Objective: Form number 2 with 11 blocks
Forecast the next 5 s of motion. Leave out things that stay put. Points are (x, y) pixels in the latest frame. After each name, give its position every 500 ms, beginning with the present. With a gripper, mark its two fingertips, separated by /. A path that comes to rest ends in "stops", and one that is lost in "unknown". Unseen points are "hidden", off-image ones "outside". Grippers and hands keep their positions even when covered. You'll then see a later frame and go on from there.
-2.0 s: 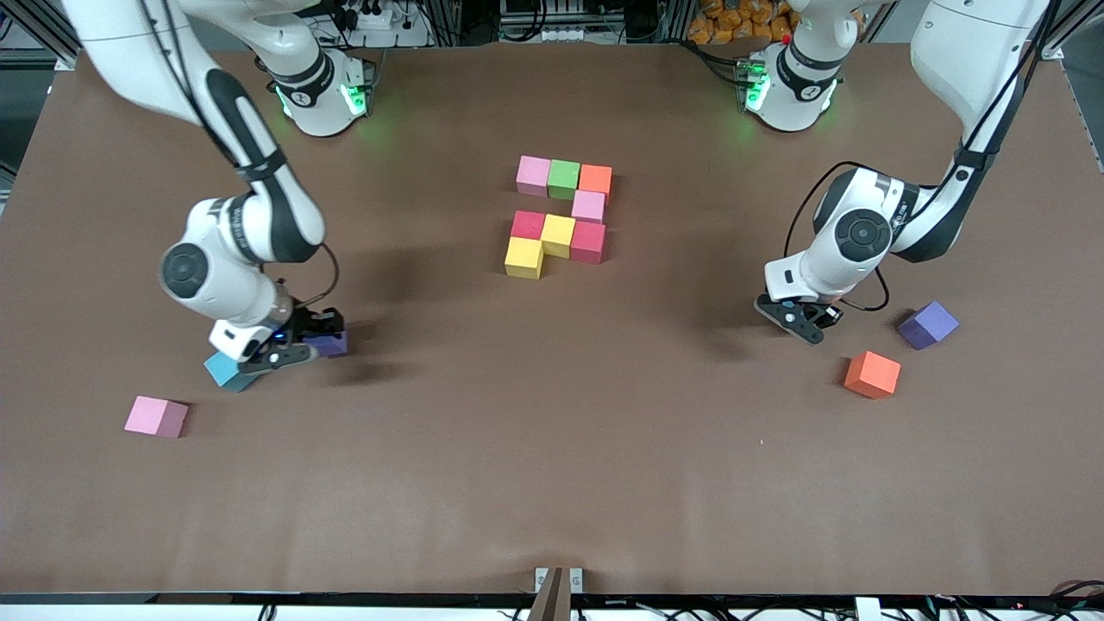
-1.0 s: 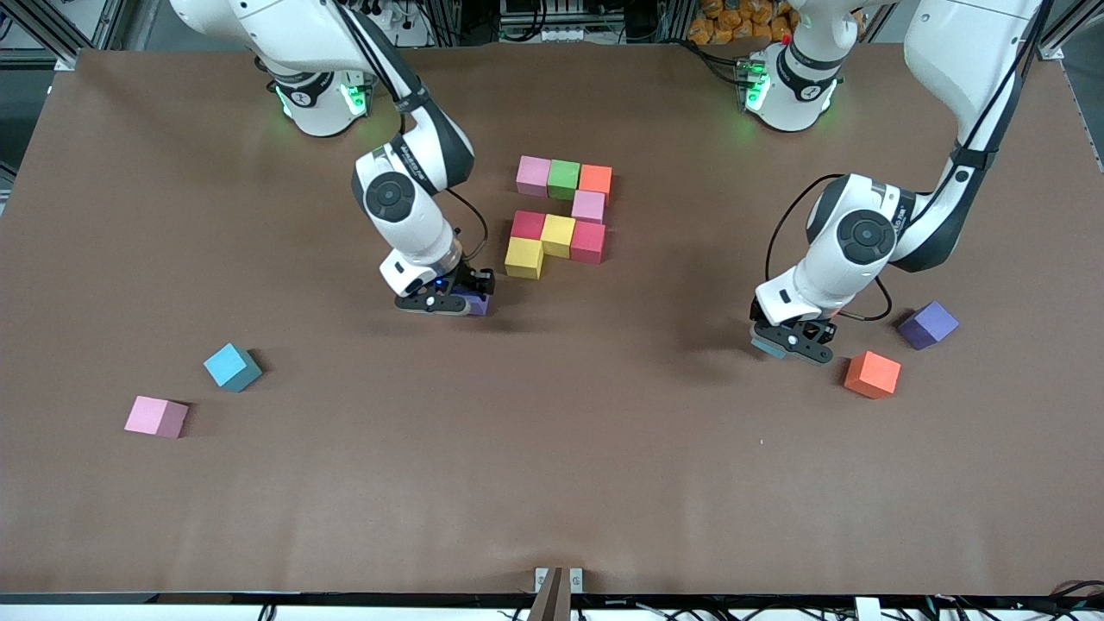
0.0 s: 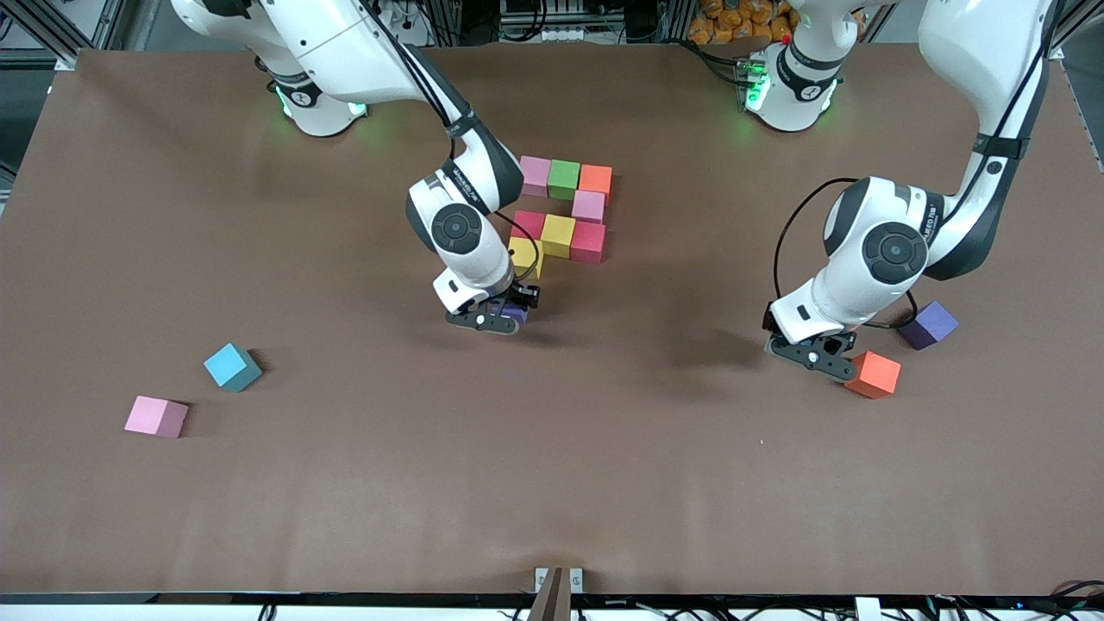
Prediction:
light blue cube: (788, 336) (785, 334) (785, 333) (781, 333) (783, 335) (790, 339) (809, 347) (825, 353) (827, 353) (814, 344) (762, 330)
robot's left gripper: (775, 339)/(806, 350) (772, 334)/(802, 345) (770, 333)/(800, 344) (767, 333)/(797, 344) (771, 335)/(801, 345) (779, 340)/(811, 350) (805, 348)/(838, 357) (814, 353)/(848, 361) (827, 353)/(862, 361) (811, 351)/(846, 352) (761, 346)/(790, 334)
robot's right gripper: (499, 303)/(525, 307) (502, 298)/(528, 301) (505, 294)/(531, 295) (505, 293)/(531, 294) (503, 291)/(532, 292) (500, 283)/(542, 287) (499, 278)/(543, 284) (449, 292)/(496, 296) (349, 335)/(398, 324) (282, 357)/(329, 337) (226, 376)/(267, 346)

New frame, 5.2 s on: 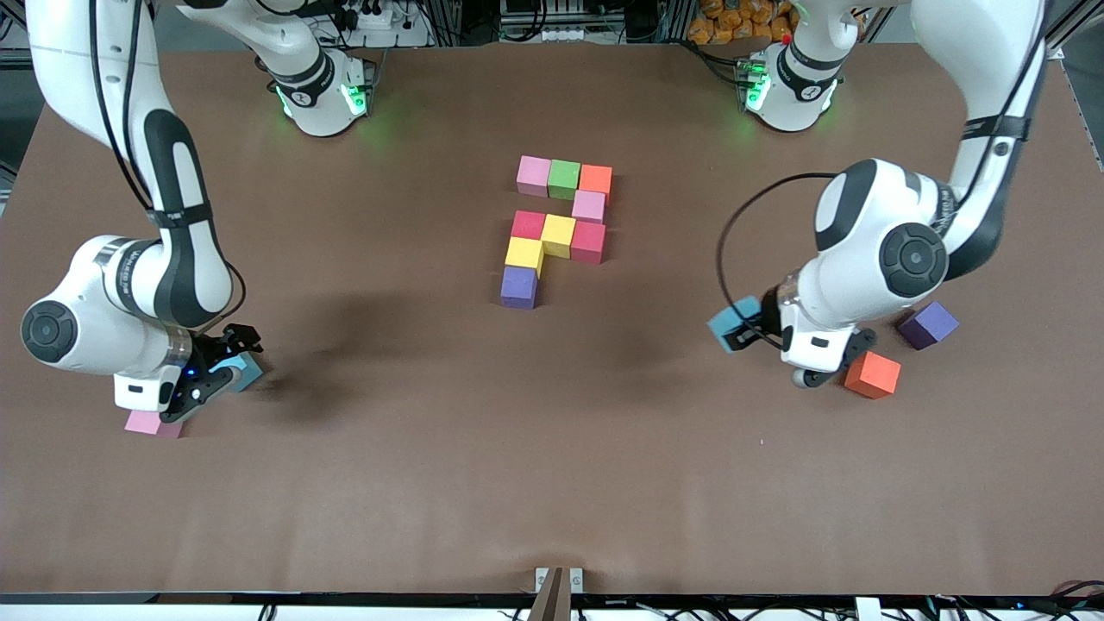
light blue cube: (233, 367) (233, 367) (240, 367) (262, 371) (327, 368) (421, 348) hidden hidden (583, 300) (570, 291) (556, 292)
light blue cube: (737, 324) (679, 312) (662, 316) (652, 319) (659, 326) (675, 337) (697, 347) (717, 353) (727, 354) stops
robot's left gripper: (732, 340)/(758, 323) (676, 332)/(692, 306) (661, 336)/(673, 308) (655, 338)/(663, 308) (663, 344)/(667, 314) (681, 355)/(684, 324) (706, 368)/(707, 336) (727, 373)/(727, 341) (737, 372)/(736, 339) stops
robot's right gripper: (217, 378)/(257, 348) (204, 376)/(243, 348) (221, 379)/(255, 352) (251, 382)/(272, 363) (319, 381)/(337, 360) (412, 367)/(427, 343) (480, 354)/(494, 330) (541, 342)/(551, 317) (574, 317)/(582, 293) (569, 299)/(576, 275) (556, 302)/(563, 278)

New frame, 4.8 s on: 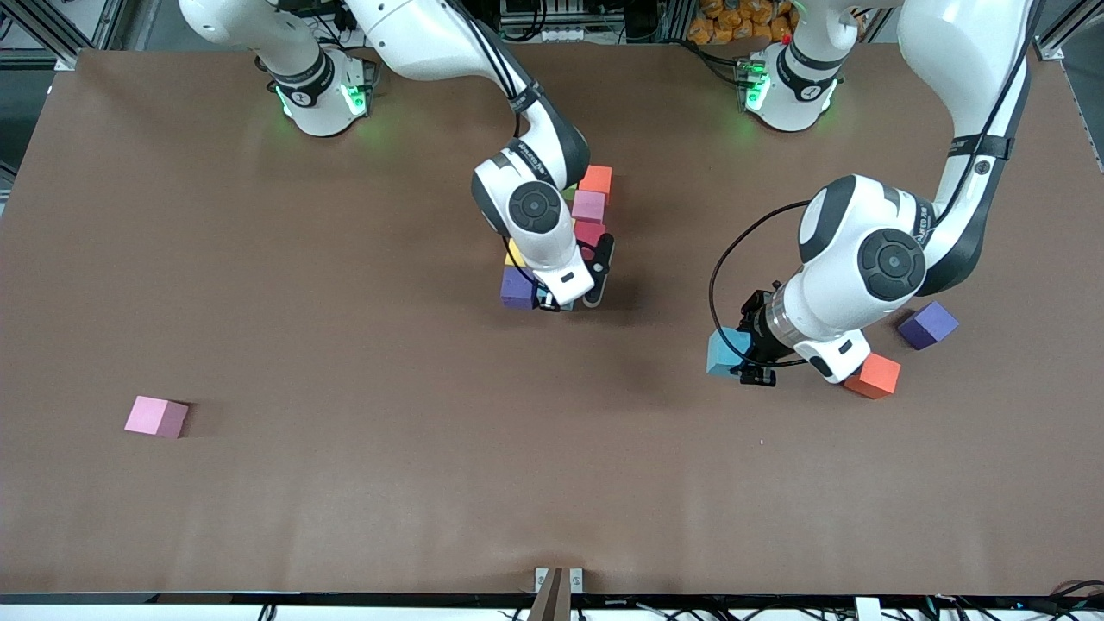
light blue cube: (728, 354) (729, 354) (731, 354) (731, 354) (731, 354) (731, 352) (730, 347) (727, 343) (724, 341) (714, 335) (683, 331)
robot's left gripper: (736, 372)/(736, 339) (736, 372)/(736, 339) (740, 373)/(740, 340) (740, 373)/(739, 340) (740, 373)/(739, 340) (740, 372)/(739, 340) (739, 369)/(739, 336) (732, 361)/(734, 328) (731, 360)/(733, 328) (726, 357)/(729, 324) (688, 347)/(694, 316)
robot's right gripper: (559, 301)/(566, 277) (557, 304)/(564, 280) (554, 305)/(561, 281) (550, 305)/(558, 282) (550, 305)/(559, 283) (547, 312)/(562, 276) (547, 313)/(561, 277) (543, 317)/(556, 280) (540, 312)/(555, 272) (464, 323)/(492, 279) (271, 329)/(323, 291)

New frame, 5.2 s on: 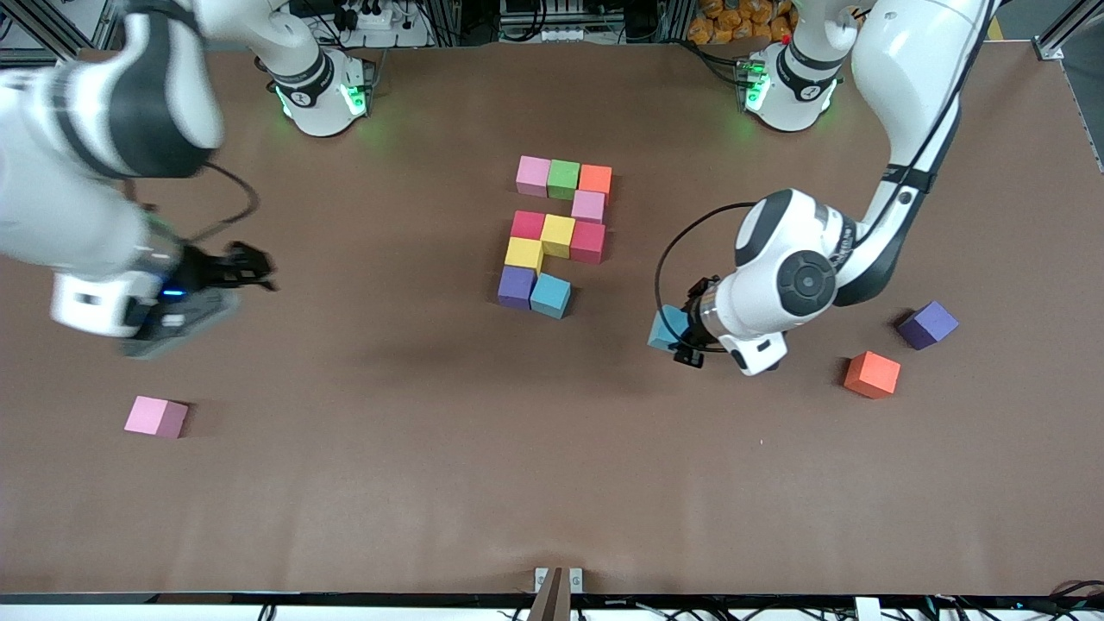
light blue cube: (669, 330) (638, 327) (606, 324) (592, 322) (588, 317) (586, 313) (583, 308) stops
robot's left gripper: (673, 348)/(679, 318) (638, 349)/(644, 320) (611, 341)/(614, 313) (597, 338)/(598, 310) (593, 333)/(594, 305) (587, 327)/(589, 300) (586, 325)/(588, 298) (587, 321)/(589, 295) stops
robot's right gripper: (206, 317)/(263, 287) (95, 261)/(160, 245) (53, 214)/(125, 203) (51, 212)/(123, 202) (50, 210)/(120, 200) outside/(59, 181) stops

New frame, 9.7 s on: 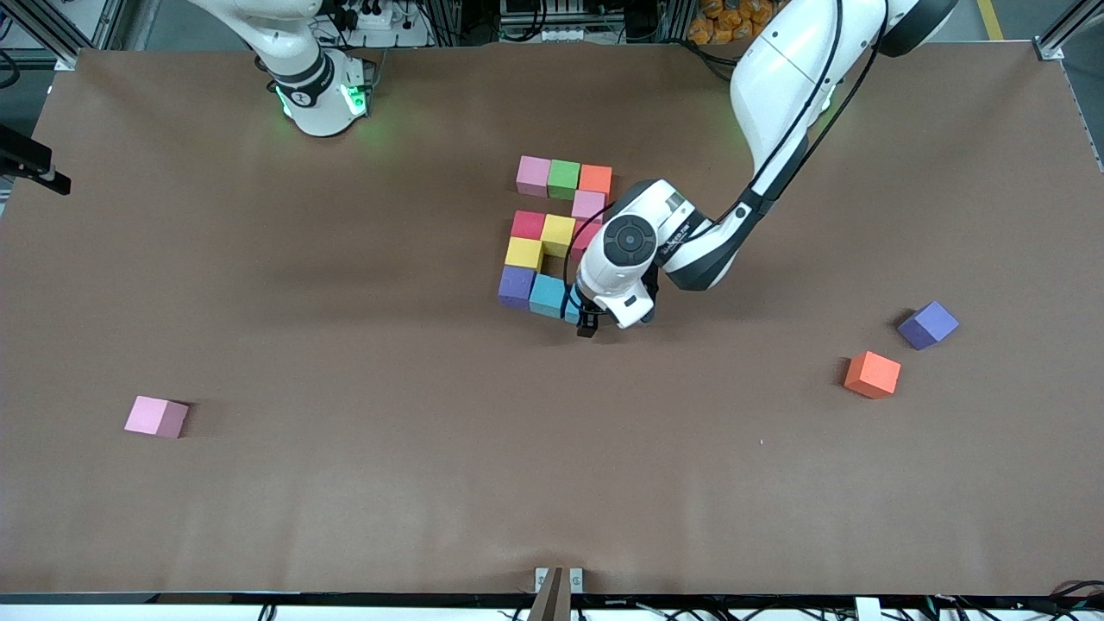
robot's left gripper: (582, 325)/(586, 283) (581, 326)/(586, 283) (582, 320)/(588, 276) (583, 317)/(589, 273) (595, 318)/(612, 274) (675, 338)/(710, 299) (805, 320)/(854, 287) (897, 268)/(959, 245) (959, 218)/(1028, 203) (916, 206)/(988, 199) (902, 204)/(975, 198)
robot's right gripper: outside/(69, 189) outside/(70, 190) outside/(70, 190) (0, 203)/(71, 190) (0, 203)/(71, 190) (12, 206)/(82, 197) (44, 221)/(115, 216) (37, 219)/(109, 214) stops

